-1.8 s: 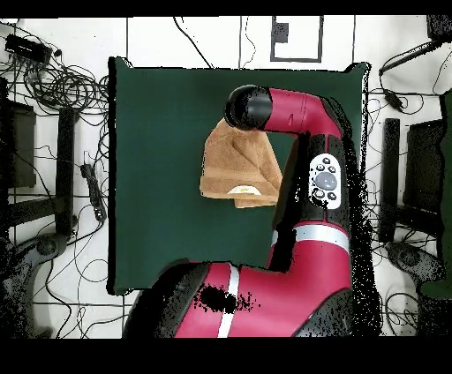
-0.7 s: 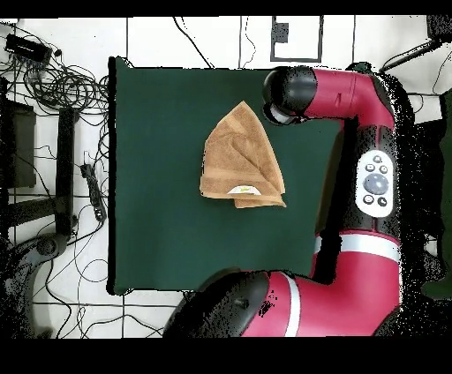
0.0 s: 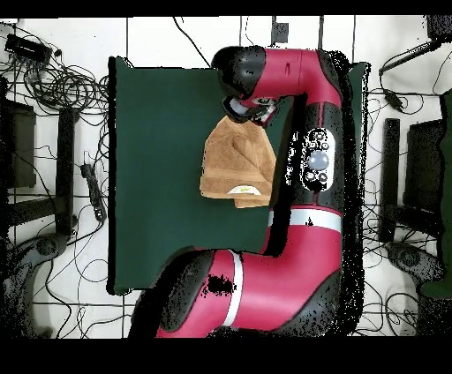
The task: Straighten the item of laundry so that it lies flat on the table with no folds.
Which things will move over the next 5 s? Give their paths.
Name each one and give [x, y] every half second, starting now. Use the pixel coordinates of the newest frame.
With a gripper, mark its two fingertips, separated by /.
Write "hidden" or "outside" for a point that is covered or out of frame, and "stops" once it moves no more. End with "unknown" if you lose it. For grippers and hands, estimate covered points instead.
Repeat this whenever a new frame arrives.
gripper: [253, 115]/[265, 124] [239, 144]/[250, 152] [234, 154]/[245, 161] [226, 159]/[238, 167] [235, 152]/[246, 161] [221, 161]/[230, 172] [202, 172]/[208, 184] [219, 158]/[226, 170] [222, 160]/[228, 171] [212, 166]/[218, 178] [198, 171]/[204, 183]

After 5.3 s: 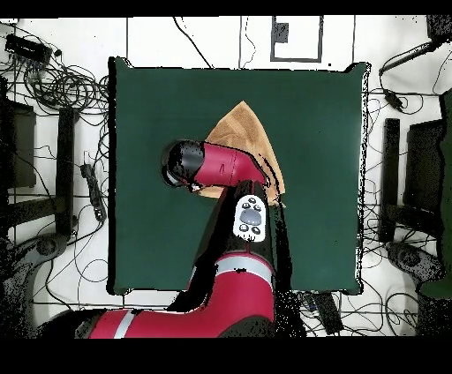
gripper: [196, 172]/[201, 185] [198, 172]/[204, 184] [202, 166]/[207, 179] [212, 164]/[218, 176] [220, 170]/[225, 183] [217, 175]/[222, 188] [209, 179]/[211, 186] [209, 183]/[209, 183] [200, 182]/[202, 189] [199, 181]/[203, 194] [201, 178]/[205, 191]

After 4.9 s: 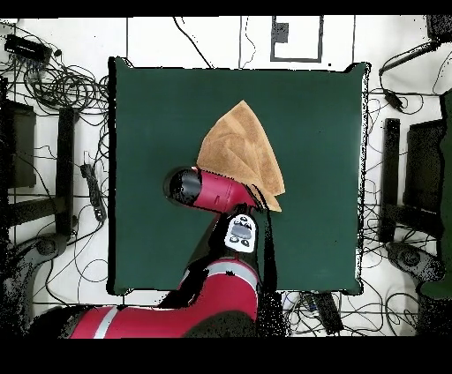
tan towel: [237, 162] [236, 163] [235, 163] [233, 164] [223, 168] [218, 170] [217, 171] [215, 172] [211, 174] [210, 175] [207, 176]
gripper: [201, 179]/[205, 192] [202, 177]/[204, 185] [203, 179]/[203, 179] [199, 180]/[199, 180] [184, 182]/[184, 182] [172, 187]/[172, 187] [175, 185]/[175, 185] [169, 185]/[169, 185] [161, 187]/[161, 187] [160, 188]/[160, 188] [156, 188]/[156, 188]

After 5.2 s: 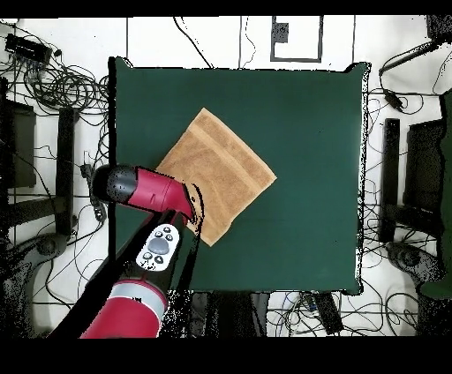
gripper: [152, 187]/[152, 187] [147, 183]/[147, 187] [147, 178]/[147, 192] [147, 178]/[147, 192] [192, 154]/[192, 169] [247, 118]/[247, 133] [255, 109]/[258, 124] [258, 112]/[268, 123] [256, 97]/[270, 106] [255, 96]/[269, 105] [249, 95]/[263, 103]

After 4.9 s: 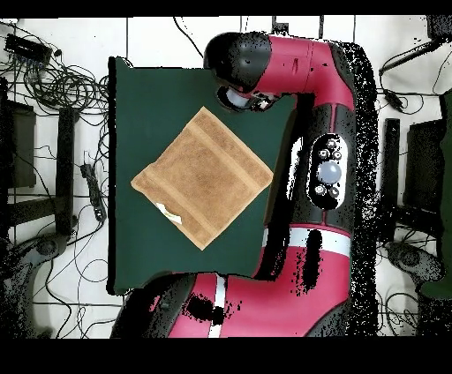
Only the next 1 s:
gripper: [249, 95]/[262, 104] [261, 83]/[275, 92] [274, 73]/[289, 82]

